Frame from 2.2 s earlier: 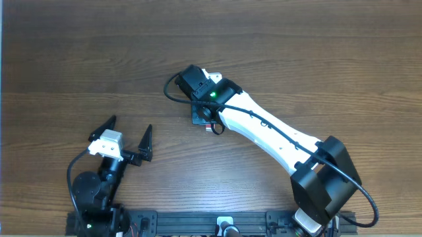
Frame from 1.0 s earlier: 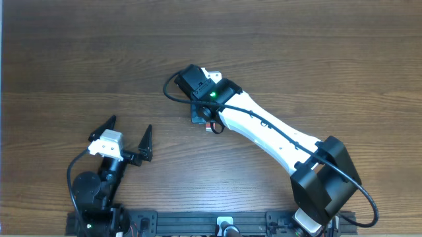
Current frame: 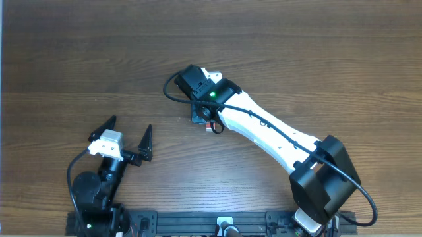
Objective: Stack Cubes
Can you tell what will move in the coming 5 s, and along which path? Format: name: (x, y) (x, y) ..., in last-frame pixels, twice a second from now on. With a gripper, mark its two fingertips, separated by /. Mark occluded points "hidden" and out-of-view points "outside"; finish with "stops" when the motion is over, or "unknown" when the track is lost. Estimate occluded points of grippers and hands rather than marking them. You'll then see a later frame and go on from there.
robot's right gripper: (207, 111)/(211, 111) (203, 112)/(216, 111) (196, 114)/(228, 112) (200, 85)/(232, 83) (198, 91)/(226, 88) (202, 91)/(224, 88) (210, 90)/(216, 89) (212, 90)/(214, 90) (214, 79)/(216, 78) (215, 103)/(218, 103) (212, 110)/(215, 110)

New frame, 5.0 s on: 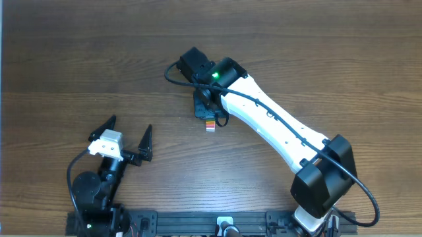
robot's right gripper: (212, 110)/(215, 110) (208, 112)/(211, 111) (207, 113)/(210, 113) (207, 113)/(210, 113) (209, 114)/(212, 114) (208, 113)/(211, 113) (201, 114)/(218, 112) (193, 108)/(226, 106) (243, 54)/(275, 57) (303, 38)/(339, 45) (302, 100)/(340, 101)

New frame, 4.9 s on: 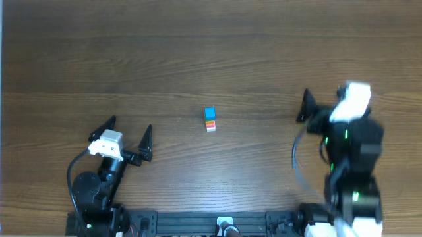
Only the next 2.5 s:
robot's right gripper: (307, 89)/(346, 93) (292, 119)/(327, 118) (289, 119)/(324, 117) stops

